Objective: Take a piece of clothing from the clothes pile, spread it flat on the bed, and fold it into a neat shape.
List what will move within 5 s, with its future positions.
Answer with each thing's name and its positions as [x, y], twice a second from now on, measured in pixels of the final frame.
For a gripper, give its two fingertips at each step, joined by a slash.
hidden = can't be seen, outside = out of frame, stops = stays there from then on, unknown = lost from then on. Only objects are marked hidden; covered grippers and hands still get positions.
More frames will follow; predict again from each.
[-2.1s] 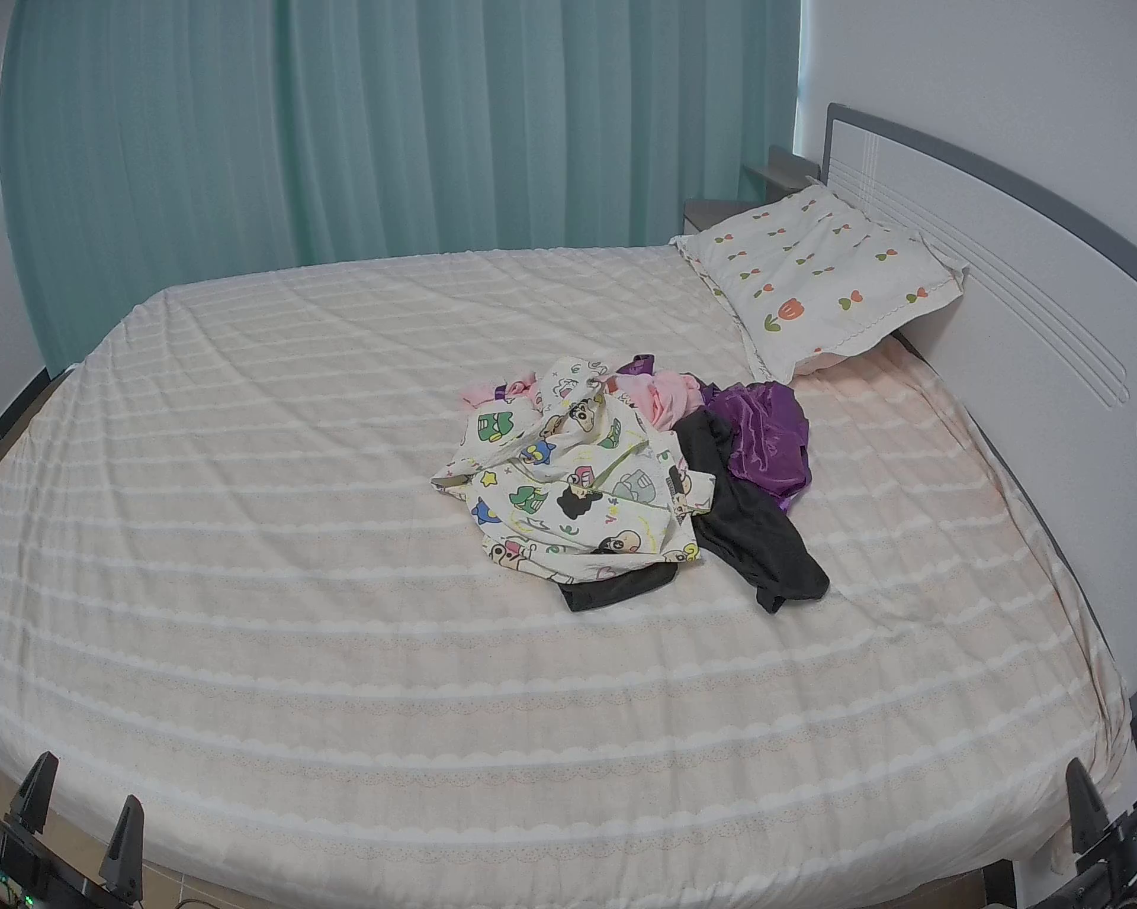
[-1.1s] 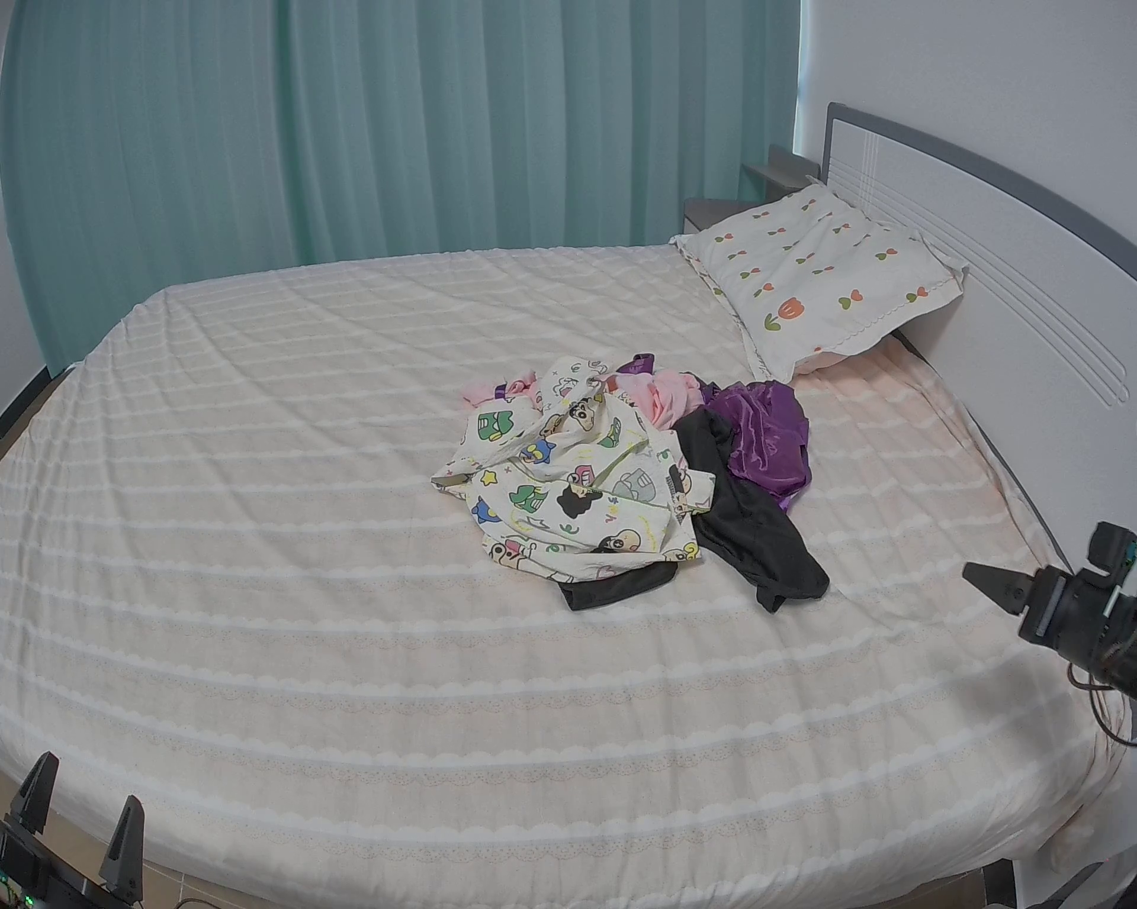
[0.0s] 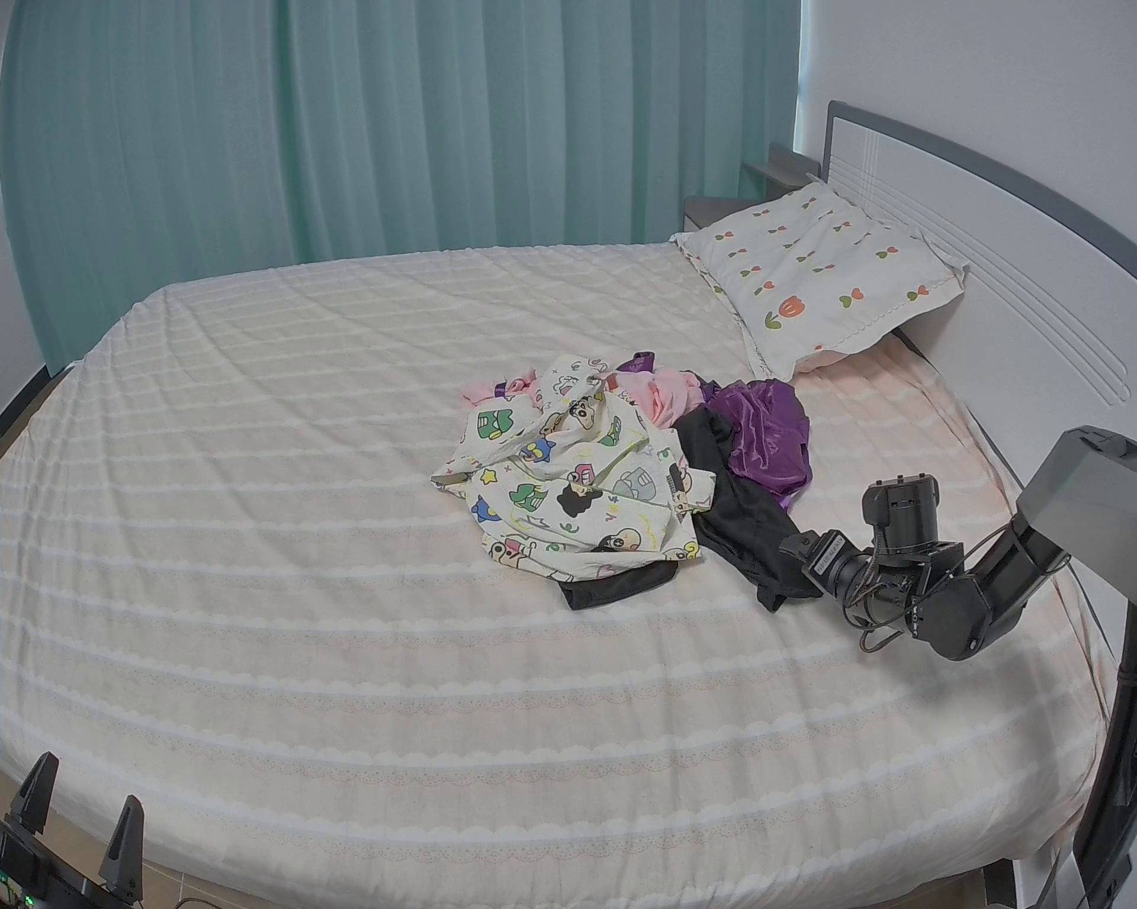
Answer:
black T-shirt: [714, 522] [715, 523] [719, 529] [734, 549] [756, 577] [784, 616] [803, 636] [810, 638] [807, 636] stops
robot's left gripper: [54, 756]/[134, 799] [54, 757]/[134, 799] [53, 756]/[134, 799] [13, 696]/[89, 757] [157, 632]/[239, 706] [445, 651]/[563, 706] [614, 634]/[739, 668] [585, 591]/[698, 614] [597, 590]/[705, 612] [590, 599]/[694, 616] [576, 569]/[664, 568]
robot's right gripper: [789, 540]/[841, 591] [760, 545]/[795, 577] [792, 580]/[795, 583] [816, 615]/[818, 618] [845, 606]/[847, 609] [920, 587]/[919, 591] [968, 605]/[964, 607] [975, 594]/[970, 597] [957, 547]/[953, 551] [912, 502]/[908, 508] [930, 501]/[926, 507]

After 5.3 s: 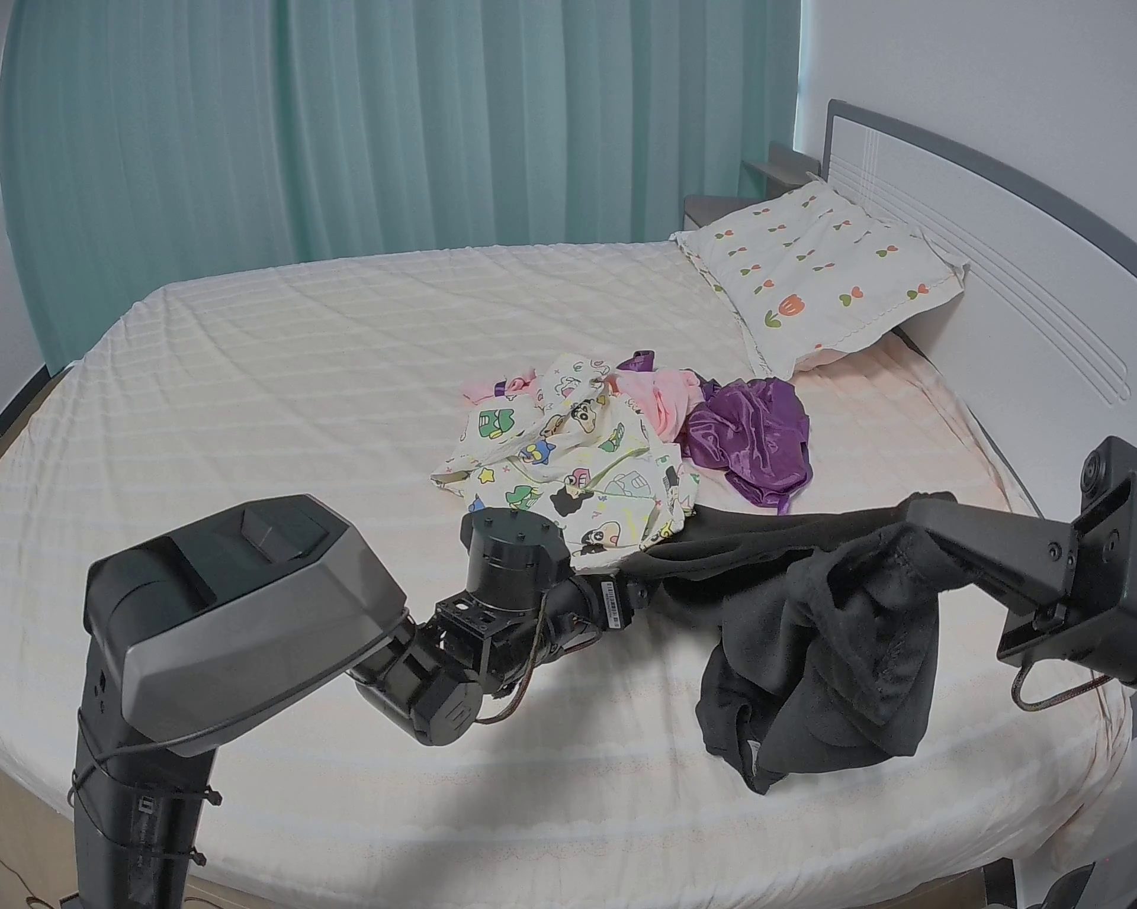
black T-shirt: [803, 632] [795, 632] [761, 567] [707, 584] [648, 627] [654, 624] [654, 616] [653, 617] [653, 620] [656, 626] [660, 632]
robot's left gripper: [575, 572]/[659, 568] [603, 567]/[609, 565] [587, 508]/[594, 506] [457, 410]/[464, 405] [462, 545]/[469, 541] [460, 596]/[467, 592] [462, 598]/[468, 594] [450, 591]/[457, 587] [439, 594]/[445, 590] stops
robot's right gripper: [928, 503]/[923, 508] [907, 493]/[905, 498] [868, 398]/[868, 405] [850, 324]/[851, 330] [786, 486]/[788, 489] [783, 522]/[785, 525] stops

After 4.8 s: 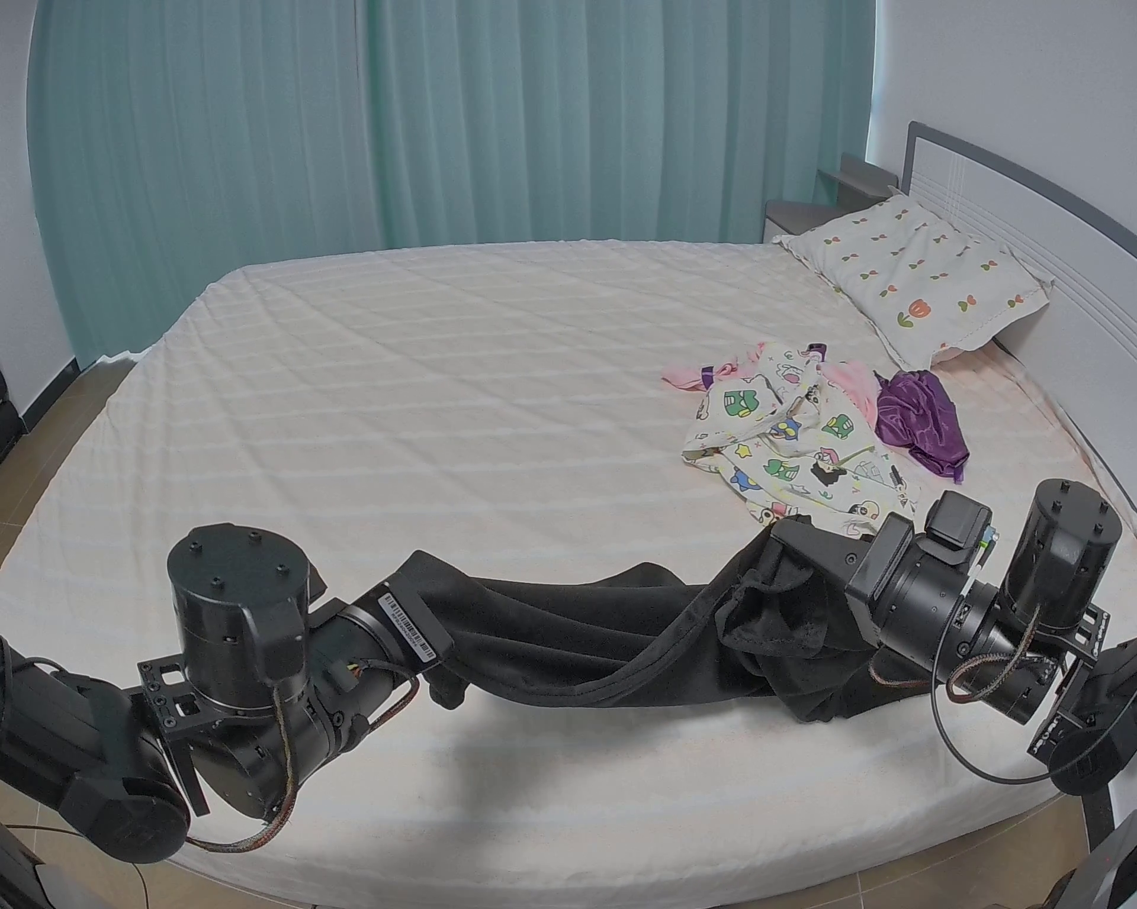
black T-shirt: [659, 630] [661, 634] [661, 631] [659, 619] [684, 559] [693, 461] [641, 417] [608, 480] [616, 539] [609, 606] [608, 629]
robot's left gripper: [432, 594]/[438, 590] [432, 597]/[439, 593] [435, 598]/[441, 594] [445, 607]/[452, 603] [407, 559]/[413, 554] [307, 334]/[312, 325] [313, 296]/[318, 288] [356, 351]/[361, 344] [401, 380]/[406, 374] [417, 419]/[422, 414] [413, 483]/[448, 449]
robot's right gripper: [784, 521]/[786, 525] [786, 523]/[788, 527] [792, 521]/[794, 525] [795, 522]/[797, 525] [854, 468]/[854, 472] [1049, 79]/[1045, 86] [915, 98]/[915, 105] [844, 201]/[845, 206] [815, 236]/[817, 241] [775, 289]/[777, 292] [741, 351]/[745, 357]

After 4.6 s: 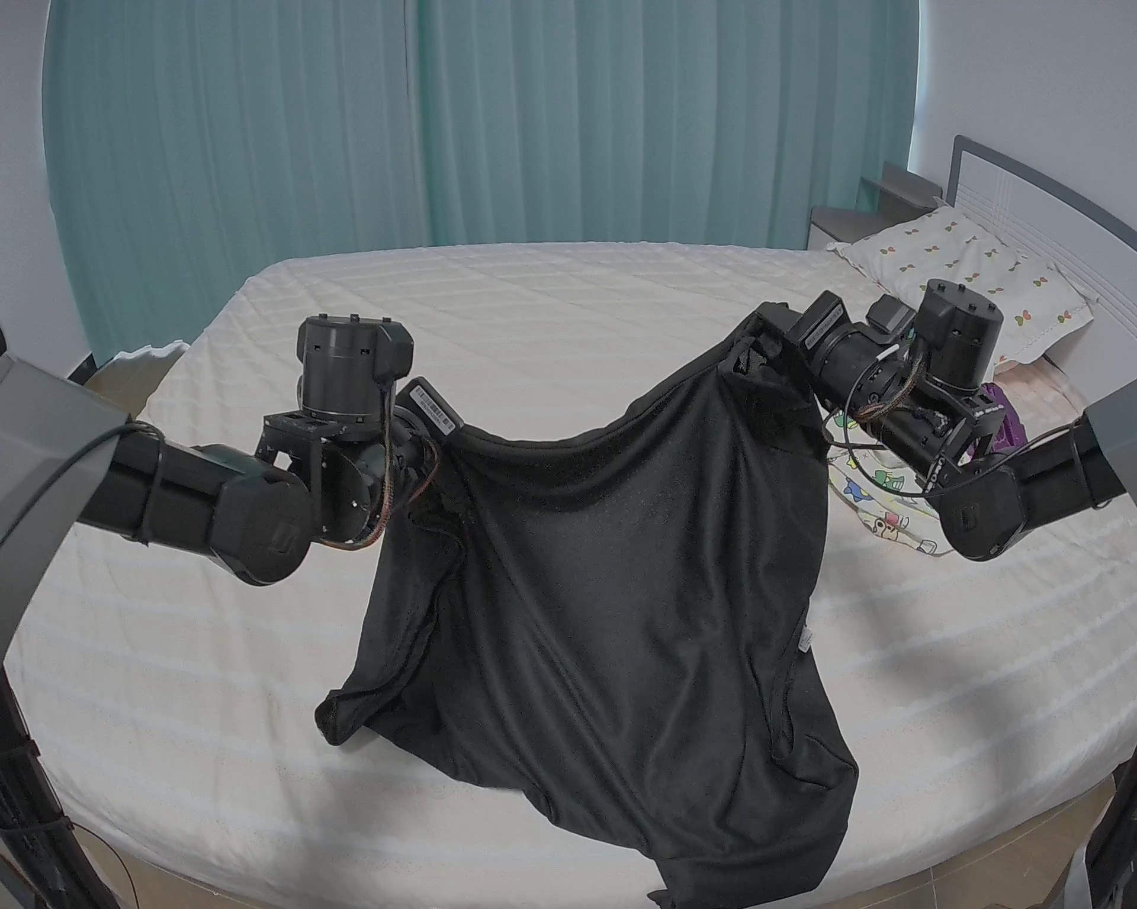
black T-shirt: [608, 620] [608, 632] [608, 644] [606, 655] [603, 655] [600, 652] [603, 659] stops
robot's left gripper: [421, 431]/[427, 426] [402, 498]/[459, 442] [360, 515]/[418, 454] [332, 517]/[389, 460] [345, 516]/[398, 456] [360, 519]/[406, 448] [369, 521]/[412, 445] [357, 542]/[398, 463] [316, 623]/[369, 553] [310, 674]/[370, 613] [308, 687]/[373, 631]
robot's right gripper: [766, 304]/[768, 307] [730, 360]/[744, 378] [749, 398]/[795, 453] [788, 370]/[824, 434] [790, 381]/[817, 452] [787, 435]/[822, 501] [783, 497]/[830, 551] [755, 553]/[808, 599] [758, 595]/[771, 604] [780, 534]/[783, 537] [772, 519]/[821, 563]

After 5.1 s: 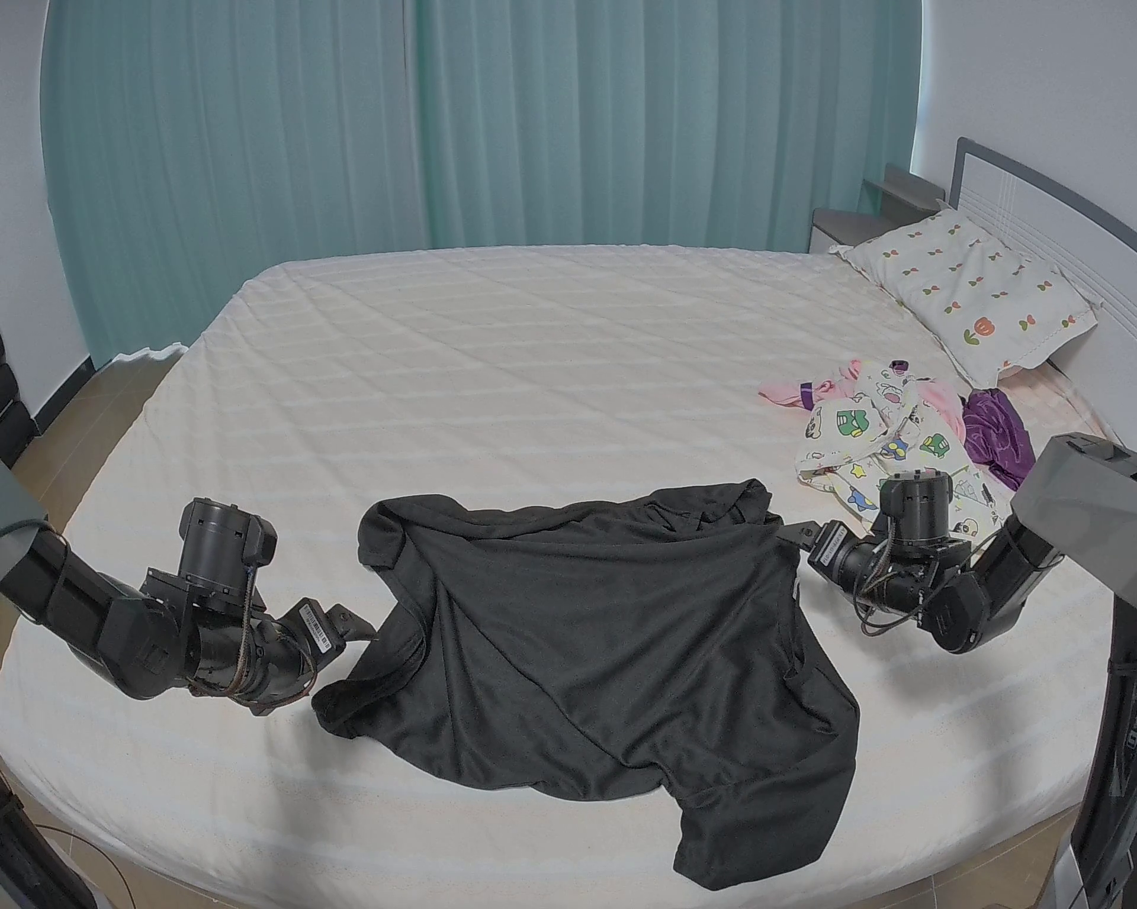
black T-shirt: [608, 659] [608, 659] [605, 659] [596, 671] [591, 690] [590, 701] [590, 702] [590, 703] [589, 692] [585, 651] [582, 618]
robot's left gripper: [308, 689]/[374, 635] [315, 708]/[383, 668] [332, 728]/[337, 726] [293, 779]/[298, 778] [265, 813]/[270, 811] [265, 816]/[282, 810] [229, 775]/[304, 732] [242, 710]/[309, 645] [245, 716]/[312, 652] [252, 717]/[319, 653] [254, 720]/[321, 658]
robot's right gripper: [783, 528]/[831, 573] [811, 613]/[864, 655] [792, 699]/[854, 720] [831, 735]/[835, 736] [871, 772]/[875, 772] [875, 783]/[897, 782] [854, 695]/[908, 719] [856, 680]/[907, 711] [847, 699]/[899, 725] [833, 718]/[887, 739] [808, 751]/[866, 772]

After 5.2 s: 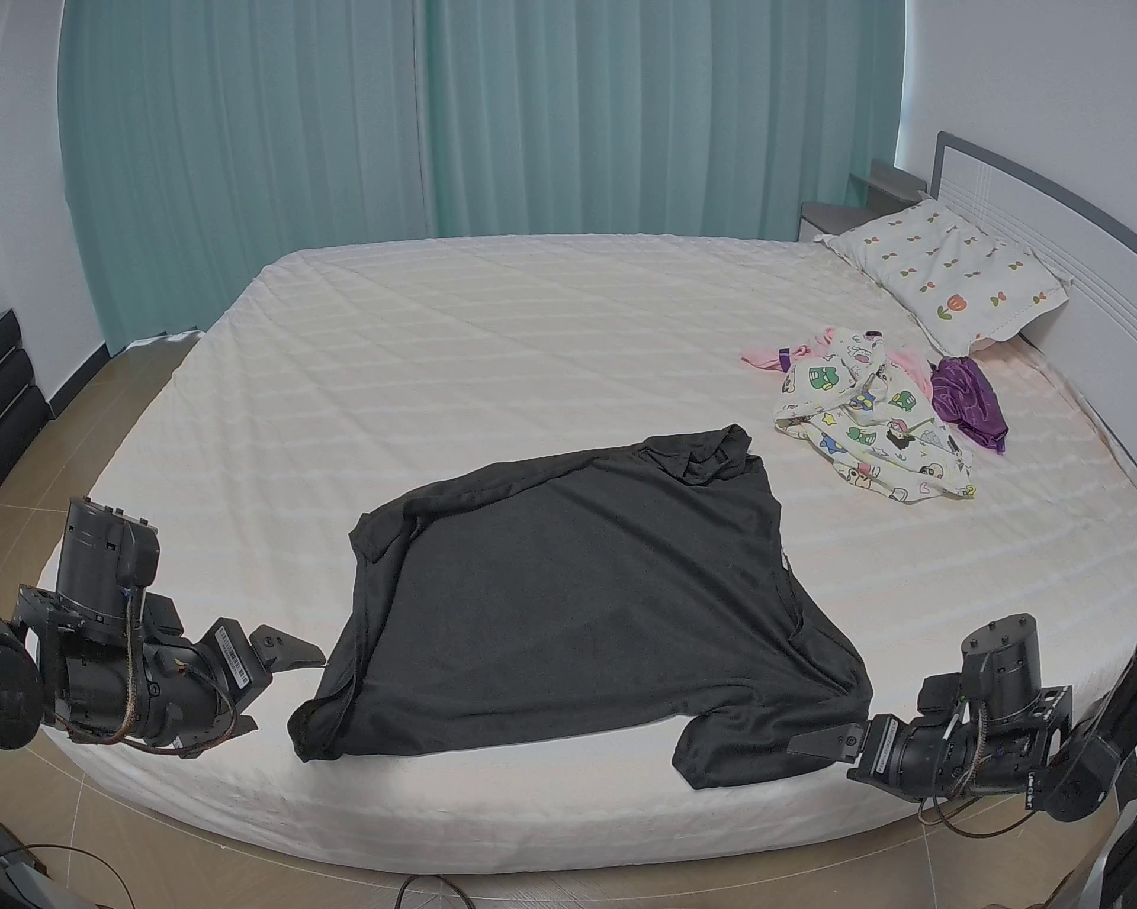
robot's left gripper: [255, 722]/[323, 660] [264, 727]/[333, 666] [267, 727]/[335, 666] [268, 728]/[336, 668] [269, 730]/[337, 670] [270, 731]/[338, 671] [271, 733]/[339, 674] [271, 735]/[340, 676] [276, 738]/[344, 677] [286, 736]/[352, 672] [295, 744]/[363, 681]
robot's right gripper: [795, 739]/[851, 767] [782, 736]/[835, 770] [809, 752]/[812, 754] [787, 735]/[838, 768] [791, 719]/[825, 747] [814, 756]/[817, 758] [842, 769]/[845, 770] [858, 747]/[876, 757] [838, 722]/[891, 753] stops

